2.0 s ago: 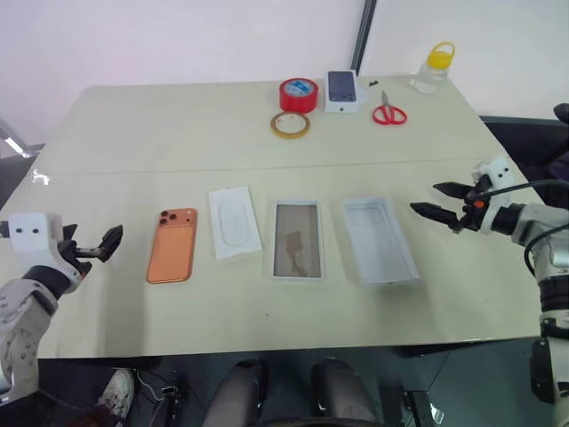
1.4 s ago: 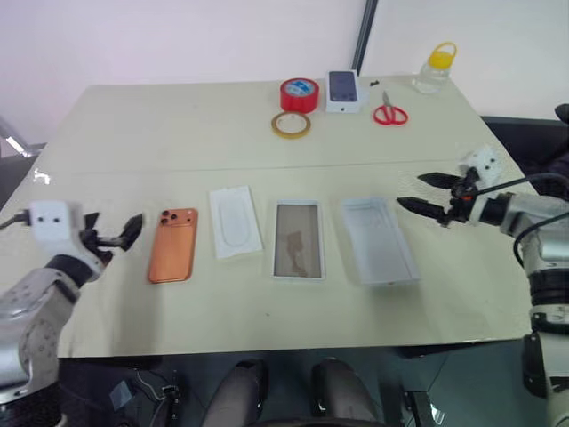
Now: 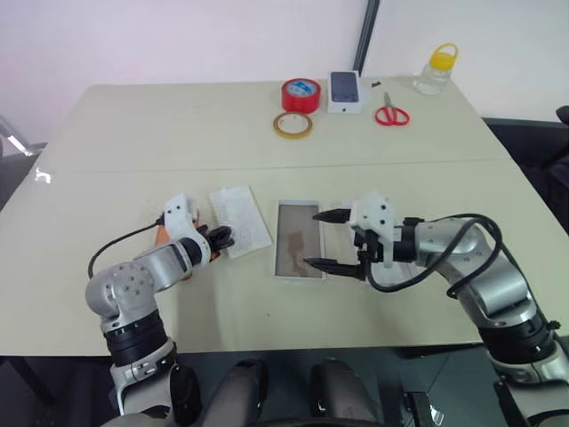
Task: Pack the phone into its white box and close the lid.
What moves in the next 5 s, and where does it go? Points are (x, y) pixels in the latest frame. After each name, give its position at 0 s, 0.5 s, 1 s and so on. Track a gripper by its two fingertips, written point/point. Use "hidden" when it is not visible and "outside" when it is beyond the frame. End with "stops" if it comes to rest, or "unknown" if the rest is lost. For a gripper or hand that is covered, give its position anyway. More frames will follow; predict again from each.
white paper insert: (240, 222) (232, 209) (222, 200) (225, 197) (233, 202) (238, 210) (243, 219) (247, 227) (249, 230) stops
white box base with brown interior: (298, 240) (298, 240) (284, 229) (260, 225) (252, 229) stops
left gripper: (231, 230)/(233, 241) (219, 215)/(222, 225) (209, 208)/(211, 217) (211, 204)/(213, 215) (220, 208)/(220, 220) (232, 210)/(225, 224) (243, 212)/(231, 229) (223, 204)/(203, 220) (172, 207)/(141, 217) (174, 241)/(140, 240) (188, 259)/(159, 247)
right gripper: (303, 260)/(312, 217) (297, 294)/(300, 254) (280, 273)/(286, 258) (268, 259)/(274, 238) (278, 254)/(281, 217) (279, 251)/(283, 214) (280, 248)/(285, 212) (269, 235)/(276, 210) (248, 220)/(252, 215) (241, 230)/(243, 224) (239, 235)/(241, 228)

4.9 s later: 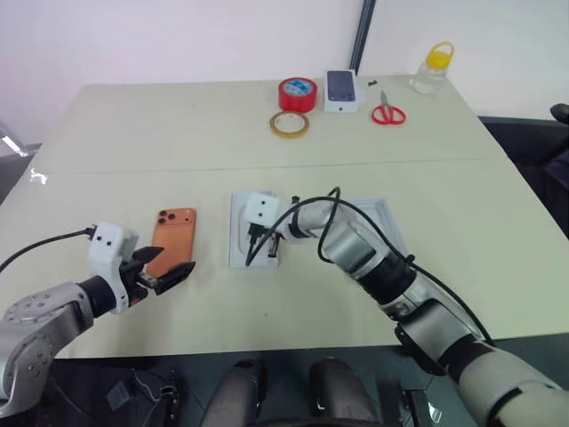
orange phone: (172, 245) (167, 247) (170, 247) (183, 246) (185, 243) (183, 246) (198, 244) (229, 229) (255, 217) (260, 221) (262, 224)
white paper insert: (252, 230) (252, 230) (252, 230) (252, 230) (252, 230) (252, 230) (253, 229) (258, 228) (263, 228) (263, 228) hidden
left gripper: (195, 263)/(164, 248) (160, 240)/(141, 243) (175, 238)/(160, 248) (191, 242)/(178, 251) (194, 248)/(184, 253) (194, 243)/(184, 253) (192, 246)/(186, 254) (222, 230)/(216, 239) (247, 217)/(242, 226) (255, 218)/(249, 227) (258, 214)/(252, 223)
right gripper: (248, 234)/(250, 228) (204, 238)/(206, 231) (187, 255)/(188, 247) (191, 257)/(192, 249) (191, 258)/(192, 250) (195, 258)/(196, 250) (205, 248)/(206, 240) (246, 230)/(248, 225) (280, 219)/(283, 216) (289, 223)/(292, 220) (294, 223)/(296, 219)

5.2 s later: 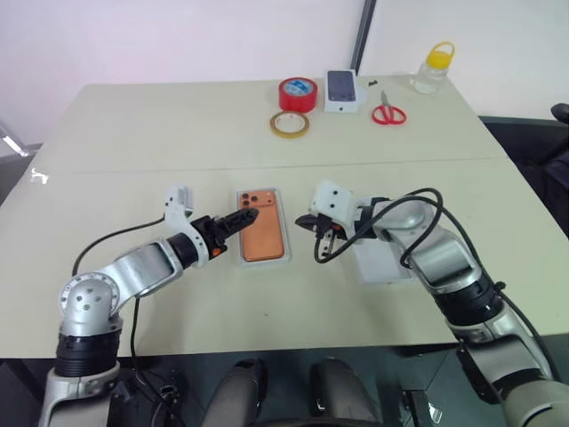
orange phone: (261, 225) (264, 225) (268, 226) (291, 236) (312, 246) (330, 254) stops
white box base with brown interior: (262, 228) (265, 228) (269, 229) (291, 239) (313, 248) (331, 256) stops
white box lid with orange phone picture: (380, 241) (380, 241) (380, 241) (384, 241) (391, 242) (397, 242) (398, 242) (397, 234) (384, 205) (350, 222) (317, 239)
left gripper: (258, 211)/(252, 220) (251, 217)/(246, 224) (247, 223)/(243, 228) (265, 234)/(261, 238) (284, 243)/(280, 246) (293, 249)/(289, 252) (270, 245)/(267, 249) (270, 254)/(267, 257) (261, 239)/(258, 243) (275, 238)/(272, 242) (289, 237)/(285, 241)
right gripper: (294, 222)/(297, 219) (293, 223)/(295, 218) (289, 225)/(291, 219) (311, 233)/(313, 226) (337, 238)/(339, 232) (357, 243)/(363, 233) (358, 249)/(377, 226) (363, 243)/(380, 233) (362, 209)/(367, 204) (343, 206)/(347, 202) (324, 204)/(326, 199)

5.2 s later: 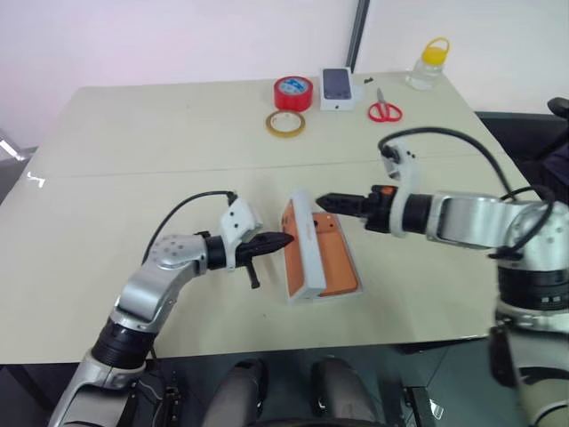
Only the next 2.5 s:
white box lid with orange phone picture: (304, 246) (318, 248) (326, 252) (332, 253) stops
left gripper: (294, 237)/(291, 240) (294, 245)/(291, 248) (285, 254)/(282, 256) (302, 256)/(298, 259) (306, 251)/(303, 255) (299, 231)/(295, 235)
right gripper: (317, 203)/(318, 198) (339, 226)/(341, 222) (353, 240)/(355, 236) (359, 245)/(361, 241) (365, 244)/(368, 239) (373, 235)/(376, 231)

